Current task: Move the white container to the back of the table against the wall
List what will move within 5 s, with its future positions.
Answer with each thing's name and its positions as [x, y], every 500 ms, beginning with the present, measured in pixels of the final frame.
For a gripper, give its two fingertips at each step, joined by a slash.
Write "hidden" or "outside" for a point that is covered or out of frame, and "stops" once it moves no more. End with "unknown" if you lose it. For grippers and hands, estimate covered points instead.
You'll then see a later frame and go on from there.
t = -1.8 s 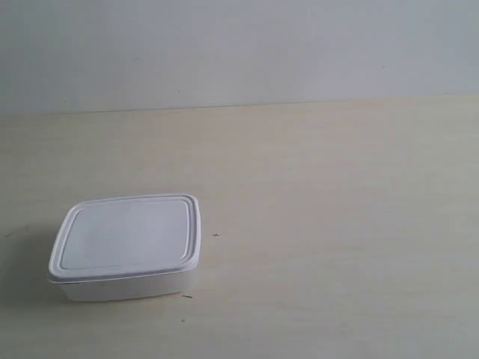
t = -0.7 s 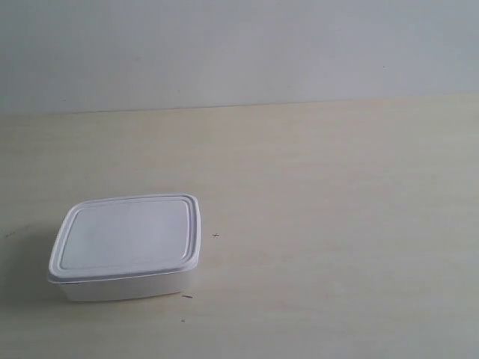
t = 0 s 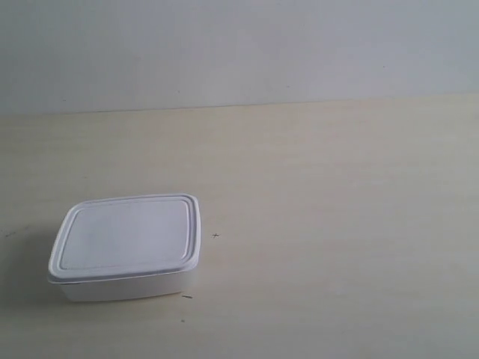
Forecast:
white lidded container: [126, 247] [126, 247] [126, 247] [126, 247] [126, 247] [126, 247] [126, 247] [126, 247] [127, 247] [133, 238] [143, 220]
robot's left gripper: outside outside outside outside outside [6, 297]/[7, 297] [56, 309]/[56, 308] [63, 304]/[63, 304] [69, 295]/[69, 295] [73, 291]/[73, 291] [89, 261]/[90, 261]
robot's right gripper: outside outside [455, 96]/[455, 96] [375, 101]/[375, 102] [243, 157]/[243, 157] [188, 250]/[189, 250] [173, 292]/[173, 292] [168, 290]/[168, 290] [170, 297]/[170, 297] [169, 285]/[169, 285] [185, 265]/[185, 264]

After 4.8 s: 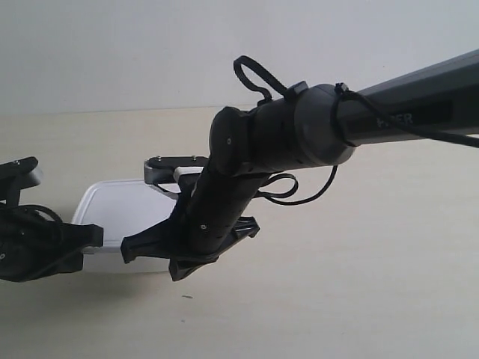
white lidded container: [140, 225] [148, 213] [157, 200] [166, 186] [176, 173] [186, 162] [194, 150] [199, 140] [201, 132] [204, 130] [203, 127]
robot's left gripper: [84, 264]/[85, 264] [95, 252]/[95, 252] [103, 238]/[104, 238] [107, 223]/[107, 223] [121, 198]/[122, 198] [135, 180]/[135, 180] [148, 161]/[148, 161] [157, 145]/[157, 145] [164, 154]/[165, 154] [195, 156]/[196, 156] [199, 150]/[200, 150]
robot's right gripper: [174, 276]/[175, 276] [199, 250]/[200, 250] [199, 236]/[199, 236] [197, 211]/[197, 211] [209, 198]/[209, 198] [211, 185]/[211, 185] [210, 173]/[210, 173] [204, 166]/[204, 166] [227, 161]/[227, 161] [242, 145]/[243, 145] [240, 135]/[241, 135]

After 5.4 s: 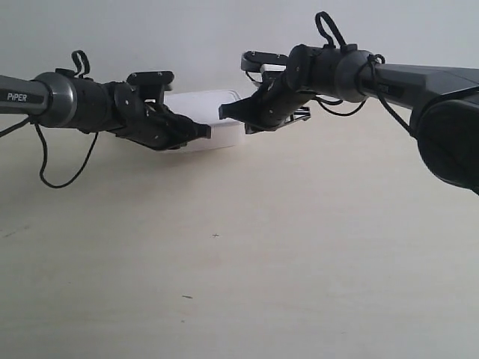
white lidded container: [199, 122] [198, 118] [197, 114] stops
robot's left gripper: [190, 143]/[190, 143] [195, 136]/[196, 136] [197, 133]/[197, 133] [196, 136]/[196, 136] [190, 134]/[190, 134] [194, 138]/[194, 138] [194, 135]/[194, 135] [179, 115]/[179, 115] [146, 112]/[146, 112] [86, 68]/[87, 68] outside
robot's right gripper: [247, 131]/[247, 131] [247, 128]/[247, 128] [254, 127]/[255, 127] [265, 129]/[265, 129] [265, 129]/[266, 129] [265, 129]/[266, 129] [267, 137]/[267, 137] [269, 137]/[270, 137] [274, 126]/[274, 126] [289, 96]/[289, 96] [372, 126]/[373, 126]

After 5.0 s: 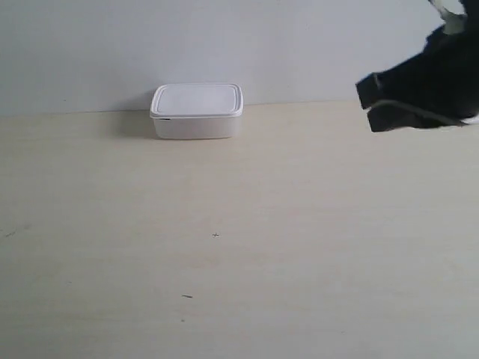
robot's right gripper: [372, 126]/[373, 126] [468, 145]/[468, 145] [476, 139]/[476, 139] [461, 102]/[461, 102] [461, 103]/[461, 103] outside outside outside outside stops

